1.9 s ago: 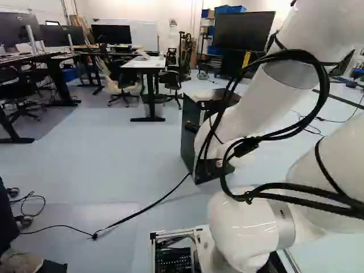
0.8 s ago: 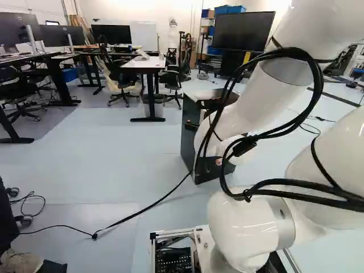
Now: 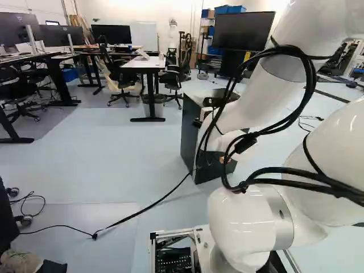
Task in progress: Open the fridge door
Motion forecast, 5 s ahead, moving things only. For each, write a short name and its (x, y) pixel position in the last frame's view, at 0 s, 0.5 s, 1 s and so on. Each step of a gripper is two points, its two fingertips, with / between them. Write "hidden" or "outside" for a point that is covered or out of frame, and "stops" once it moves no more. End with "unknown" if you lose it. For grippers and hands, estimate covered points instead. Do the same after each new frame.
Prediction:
robot gripper: (194, 121)/(224, 123) (197, 118)/(226, 120) (202, 114)/(228, 116) (203, 111)/(229, 113) (203, 110)/(228, 111) (202, 109)/(227, 109) (201, 108)/(225, 107) (201, 107)/(224, 106) (200, 107)/(222, 105) (199, 107)/(221, 104) (199, 107)/(218, 104)

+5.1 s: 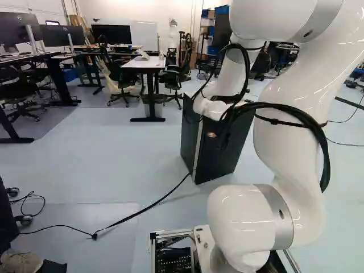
black mini fridge door: (222, 144) (222, 144) (222, 144) (223, 144) (231, 149) (238, 151) (249, 154) (254, 155) (255, 155) (257, 155) (261, 155)
black strap with cord: (117, 223) (117, 223) (117, 223) (117, 223) (120, 222) (123, 222) (129, 226) (134, 230) (134, 230) (135, 230) (138, 232)
robot gripper: (198, 107)/(218, 104) (199, 109)/(215, 104) (202, 112)/(212, 107) (204, 114)/(210, 110) (214, 115)/(220, 112) (225, 118)/(231, 115) (236, 120)/(242, 117) (241, 120)/(247, 117) (248, 119)/(254, 116) (258, 121)/(263, 118) (268, 123)/(274, 120)

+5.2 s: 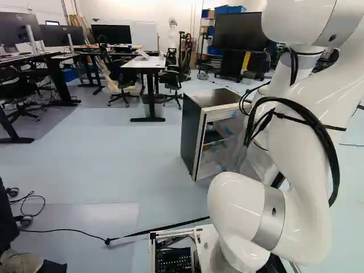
black strap with cord: (140, 233) (141, 233) (143, 231) (146, 230) (148, 229) (146, 230) (143, 232) (141, 232) stops
robot gripper: (273, 124)/(279, 121) (276, 124)/(282, 120) (279, 123)/(285, 120) (282, 123)/(288, 119) (284, 122)/(290, 119) (283, 122)/(288, 119) (277, 123)/(282, 119) (270, 123)/(276, 119) (260, 122)/(268, 119) (250, 122)/(264, 119) (242, 122)/(264, 120)

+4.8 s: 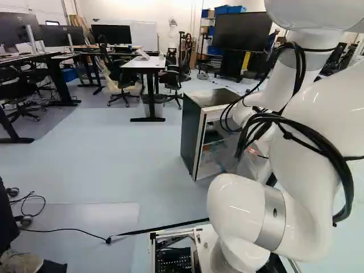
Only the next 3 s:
robot gripper: (246, 122)/(264, 119) (237, 122)/(262, 121) (224, 121)/(253, 121) (211, 122)/(241, 123) (200, 123)/(231, 125) (192, 124)/(224, 126) (187, 125)/(219, 126)

